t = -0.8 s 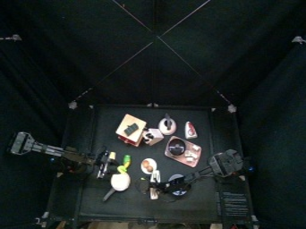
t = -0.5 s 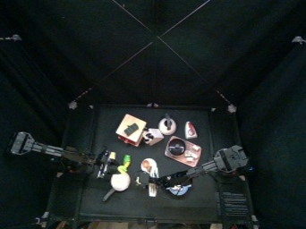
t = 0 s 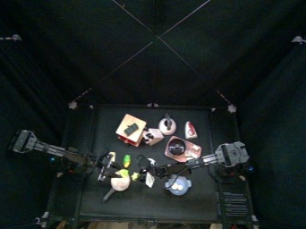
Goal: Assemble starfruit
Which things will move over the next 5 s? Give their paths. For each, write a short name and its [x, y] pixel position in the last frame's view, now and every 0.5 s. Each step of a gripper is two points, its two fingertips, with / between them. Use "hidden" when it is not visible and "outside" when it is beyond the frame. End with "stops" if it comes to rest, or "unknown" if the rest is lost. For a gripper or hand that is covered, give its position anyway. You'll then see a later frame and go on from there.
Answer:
green starfruit half: [135, 176] [135, 177] [135, 178] [133, 178] [131, 178] [130, 177] [129, 176] stops
robot's right gripper: [136, 181]/[138, 173] [138, 179]/[139, 172] [139, 181]/[140, 175] [138, 181]/[138, 176] [135, 179]/[135, 175] [133, 179]/[133, 174] [132, 177]/[132, 173] stops

